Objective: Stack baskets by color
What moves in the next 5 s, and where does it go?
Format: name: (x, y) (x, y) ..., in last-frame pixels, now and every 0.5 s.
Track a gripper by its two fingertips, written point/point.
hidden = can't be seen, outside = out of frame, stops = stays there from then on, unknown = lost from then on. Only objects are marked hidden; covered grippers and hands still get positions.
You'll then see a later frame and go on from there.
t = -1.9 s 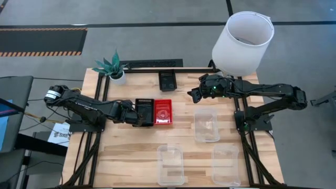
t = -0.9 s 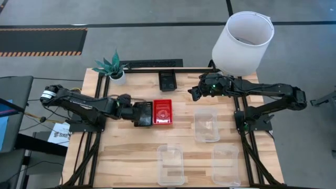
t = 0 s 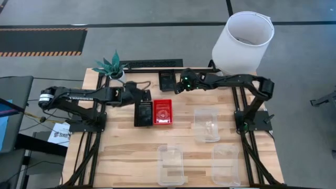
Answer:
black plastic basket: (167, 80) (165, 80) (163, 79) (163, 79) (162, 79) (162, 78) (162, 77) (151, 85) (143, 102) (143, 110) (143, 112)
robot's left gripper: (145, 95)/(149, 95) (143, 87)/(148, 87) (139, 83)/(144, 82) (147, 83)/(151, 83) (151, 84)/(155, 85) (152, 86)/(153, 86) (153, 85)/(153, 85) (142, 92)/(142, 92) (134, 113)/(134, 113) (135, 121)/(135, 121) (135, 123)/(135, 123)
robot's right gripper: (175, 87)/(181, 85) (172, 87)/(177, 85) (165, 97)/(170, 94) (183, 96)/(189, 92) (190, 95)/(195, 91) (189, 98)/(195, 94) (189, 99)/(195, 95) stops

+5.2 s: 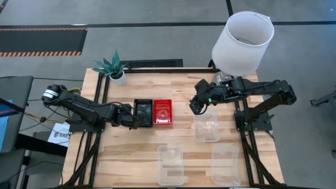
clear plastic container: (206, 125) (206, 125) (206, 125) (206, 125) (206, 125) (205, 124) (204, 124) (193, 118) (190, 113) stops
robot's left gripper: (135, 122)/(135, 122) (135, 122)/(135, 122) (134, 122)/(137, 122) (132, 116)/(138, 116) (139, 109)/(143, 109) (139, 109)/(143, 109) (139, 109)/(143, 109) (139, 109)/(143, 110) (139, 112)/(143, 113) (139, 136)/(141, 137) (135, 147)/(137, 148)
robot's right gripper: (189, 102)/(195, 97) (189, 102)/(195, 97) (189, 102)/(195, 97) (198, 103)/(205, 99) (208, 121)/(215, 118) (201, 122)/(208, 120) (192, 120)/(198, 118) (183, 107)/(189, 105) (177, 98)/(182, 96) (189, 106)/(192, 103) (207, 128)/(210, 124)

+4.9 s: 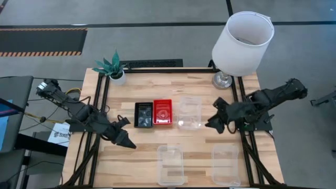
clear plastic container: (171, 165) (171, 165) (171, 165) (171, 165) (170, 165) (169, 166) (174, 161) (184, 133) (189, 108) (190, 111) (190, 112)
robot's left gripper: (135, 147)/(136, 147) (139, 149)/(143, 149) (152, 154)/(157, 155) (153, 152)/(159, 155) (154, 156)/(160, 159) (158, 159)/(158, 159) (165, 151)/(165, 151) (177, 118)/(177, 118) (180, 98)/(180, 98) (180, 101)/(180, 101) (180, 103)/(180, 103)
robot's right gripper: (205, 126)/(208, 121) (205, 129)/(209, 125) (207, 128)/(211, 123) (210, 129)/(214, 124) (207, 137)/(212, 132) (209, 142)/(213, 137) (213, 146)/(218, 141) (222, 147)/(228, 143) (220, 145)/(226, 141) stops

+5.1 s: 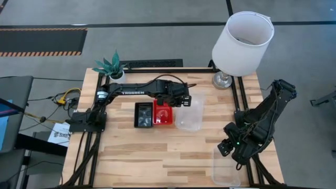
clear plastic container: (190, 113) (189, 113) (188, 113) (187, 113) (187, 113) (187, 113) (187, 113) (187, 113) (187, 112) (187, 108) (187, 107)
clear plastic container: (190, 112) (188, 113) (187, 110) (187, 112) (187, 112) (187, 113) (187, 113) (187, 113) (187, 111) (187, 106) (187, 105)
robot's left gripper: (179, 104)/(179, 104) (178, 103)/(178, 103) (178, 102)/(178, 102) (178, 103)/(178, 103) (177, 103)/(179, 103) (180, 92)/(183, 93) (190, 99)/(190, 99) (188, 92)/(188, 92) (191, 99)/(191, 99) (188, 89)/(188, 89) (181, 88)/(181, 88)
robot's right gripper: (221, 144)/(227, 140) (222, 143)/(228, 139) (223, 142)/(229, 138) (223, 142)/(229, 137) (223, 142)/(229, 137) (223, 142)/(229, 137) (223, 142)/(229, 137) (224, 140)/(230, 136) (225, 139)/(231, 134) (225, 138)/(231, 134) (208, 125)/(211, 118)

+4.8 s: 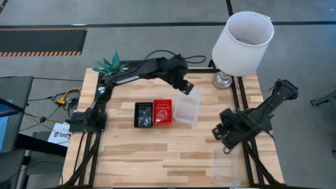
clear plastic container: (226, 165) (226, 165) (226, 165) (226, 165) (226, 165) (226, 165) (226, 165) (226, 165) (226, 165) (203, 162) (179, 152)
robot's left gripper: (190, 89)/(190, 89) (168, 87)/(168, 87) (145, 90)/(147, 93) (143, 92)/(146, 95) (143, 93)/(146, 96) (143, 93)/(147, 96) (144, 92)/(148, 95) (155, 99)/(158, 103) (157, 105)/(159, 109) (154, 114)/(157, 117) (149, 118)/(152, 121)
robot's right gripper: (217, 126)/(224, 122) (197, 124)/(198, 115) (189, 127)/(189, 117) (188, 123)/(188, 118) (189, 120)/(189, 120) (189, 118)/(189, 118) (189, 120)/(190, 116) (212, 137)/(216, 129) (221, 164)/(225, 155) (197, 156)/(199, 147) (177, 144)/(178, 135)

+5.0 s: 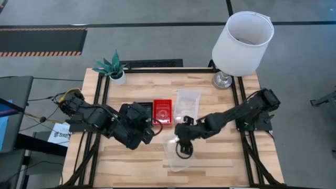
clear plastic container: (179, 152) (180, 152) (180, 152) (180, 152) (179, 153) (177, 156) (176, 150) (180, 118) (188, 101) (187, 105) (188, 104)
robot's left gripper: (149, 118)/(152, 121) (155, 129)/(160, 133) (157, 147)/(165, 149) (160, 147)/(168, 148) (165, 151)/(171, 152) (167, 152)/(167, 152) (171, 147)/(171, 147) (170, 107)/(170, 107) (177, 92)/(177, 92) (176, 99)/(176, 99) (178, 97)/(178, 97)
robot's right gripper: (177, 144)/(178, 135) (206, 148)/(210, 139) (209, 153)/(213, 145) (210, 153)/(214, 144) (210, 153)/(214, 145) (210, 153)/(214, 145) (211, 151)/(216, 143) stops

